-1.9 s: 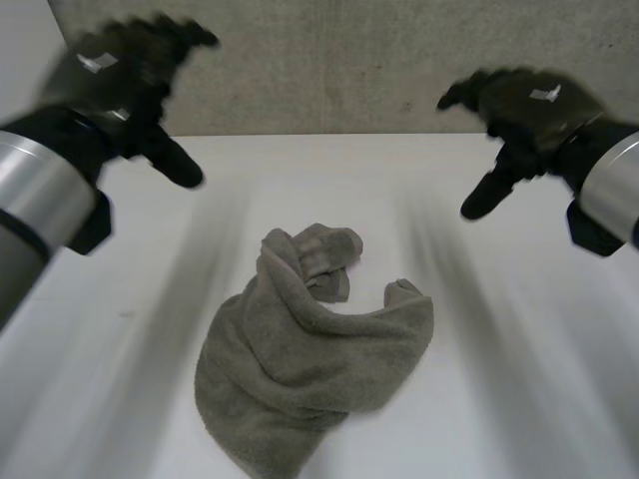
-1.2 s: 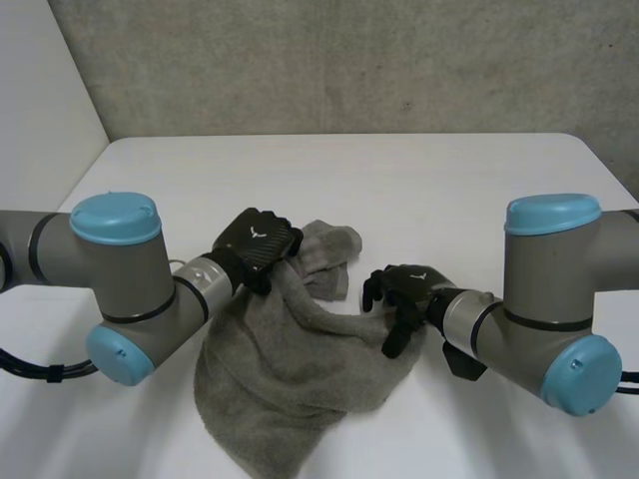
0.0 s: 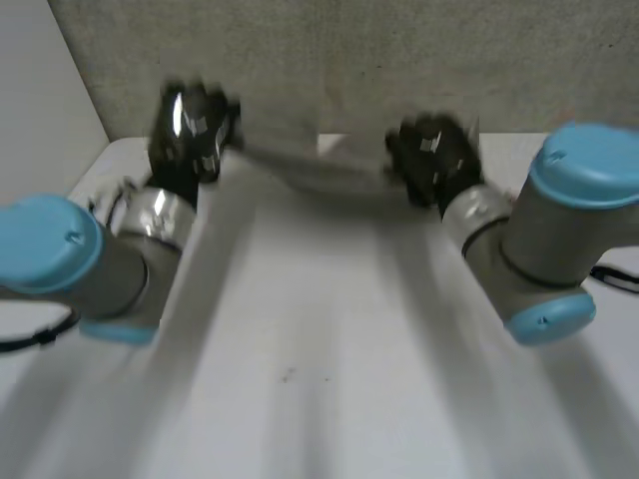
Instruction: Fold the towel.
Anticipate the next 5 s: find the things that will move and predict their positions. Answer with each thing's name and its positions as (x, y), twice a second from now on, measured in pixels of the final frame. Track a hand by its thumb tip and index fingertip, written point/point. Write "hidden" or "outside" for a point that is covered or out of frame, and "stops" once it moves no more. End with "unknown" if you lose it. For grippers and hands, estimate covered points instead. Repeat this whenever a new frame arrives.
grey towel: (334, 152) (344, 245) (349, 252) (351, 255) (352, 253) (342, 206) (324, 190) (324, 253) (324, 232) (336, 260) (330, 261)
left robot hand: (213, 178)/(238, 135) (214, 337)/(250, 293) (190, 319)/(220, 272) (201, 304)/(223, 265) (214, 294)/(232, 264) (176, 214)/(195, 173) (144, 136)/(165, 86) (178, 204)/(195, 173) (153, 231)/(165, 203) (137, 267)/(150, 240) (129, 263)/(143, 236)
right robot hand: (416, 201)/(394, 172) (415, 309)/(394, 284) (428, 319)/(405, 293) (430, 325)/(407, 298) (432, 323)/(409, 297) (459, 229)/(435, 196) (476, 130)/(450, 95) (445, 215)/(420, 189) (435, 302)/(406, 273) (477, 311)/(450, 240) (483, 346)/(465, 293)

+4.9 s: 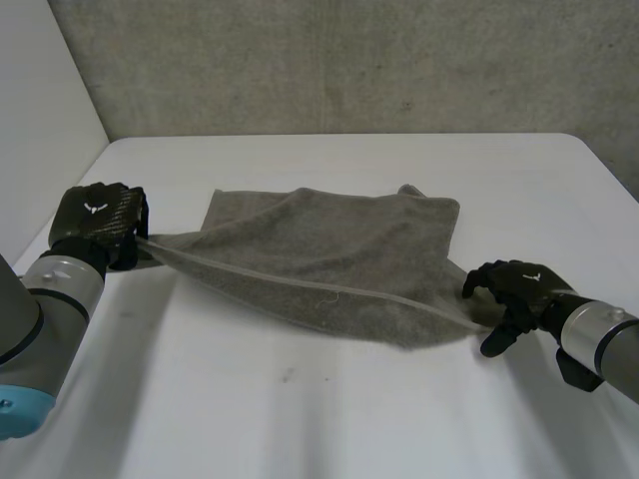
grey towel: (332, 261) (325, 259) (315, 208) (309, 180) (310, 65) (311, 184) (313, 232) (313, 228) (326, 255) (335, 277) (336, 281)
left robot hand: (130, 263)/(144, 237) (127, 260)/(141, 232) (80, 186)/(94, 146) (58, 116)/(73, 67) (60, 10)/(68, 0) (113, 195)/(123, 175) (131, 266)/(142, 242) (128, 265)/(140, 241) (91, 295)/(111, 263) (88, 299)/(113, 250) (124, 274)/(148, 207)
right robot hand: (485, 351)/(466, 294) (474, 326)/(460, 288) (523, 198)/(513, 171) (562, 70)/(548, 40) (559, 0)/(539, 0) (487, 210)/(471, 193) (473, 289)/(462, 260) (491, 269)/(484, 244) (570, 266)/(553, 242) (597, 263)/(575, 225) (561, 249)/(540, 193)

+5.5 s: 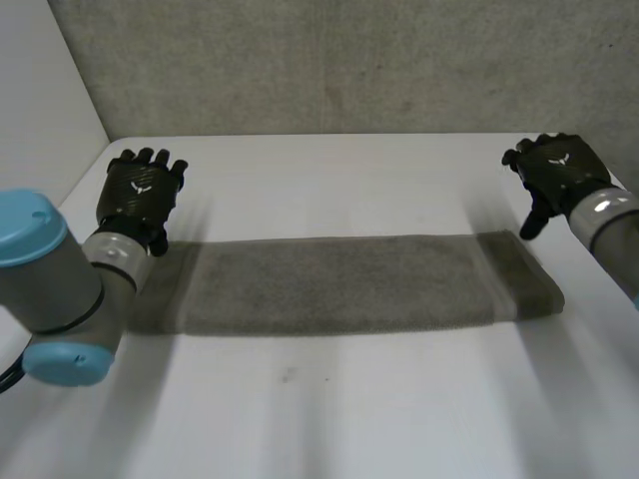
grey towel: (337, 285) (337, 285) (339, 284) (348, 292) (357, 300) (365, 307) (359, 309) (333, 314) (326, 315) stops
left robot hand: (161, 249)/(184, 164) (183, 275)/(186, 176) (182, 283)/(186, 184) (213, 285)/(223, 184) (245, 286)/(260, 185) (277, 287)/(298, 186) (273, 298)/(291, 192) (224, 276)/(230, 164) (268, 312)/(277, 208) (284, 312)/(291, 211) (196, 212)/(195, 83)
right robot hand: (525, 236)/(505, 161) (542, 316)/(522, 264) (557, 299)/(547, 275) (518, 307)/(500, 265) (478, 314)/(453, 255) (438, 321)/(406, 244) (431, 283)/(407, 234) (330, 333)/(294, 293) (347, 328)/(315, 259) (385, 286)/(358, 204) (465, 187)/(456, 83)

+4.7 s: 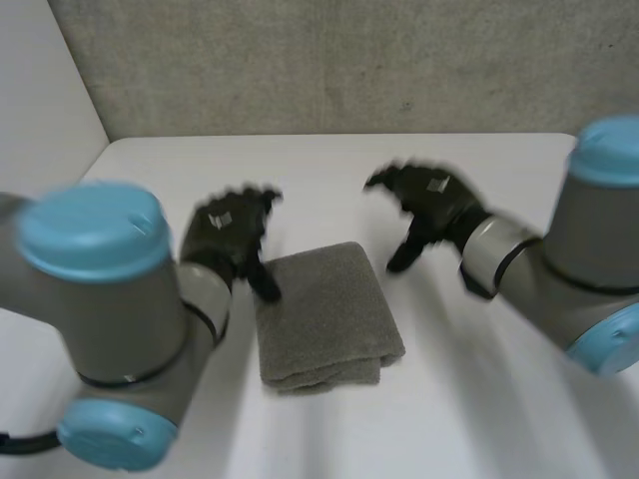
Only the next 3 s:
grey towel: (326, 315) (326, 315) (326, 315) (330, 312) (437, 162) (429, 151) (437, 189)
left robot hand: (275, 297)/(279, 195) (144, 155)/(140, 9) (143, 164)/(145, 16) (125, 151)/(113, 3) (114, 141)/(93, 0) (115, 141)/(91, 0) (118, 146)/(97, 0)
right robot hand: (392, 267)/(366, 186) (514, 133)/(516, 15) (512, 149)/(509, 32) (516, 145)/(513, 21) (528, 126)/(529, 3) (533, 117)/(537, 0) (532, 115)/(537, 0)
human hand: outside outside (383, 242)/(361, 236) (373, 228)/(363, 216) outside (424, 15)/(398, 27) (460, 91)/(445, 111)

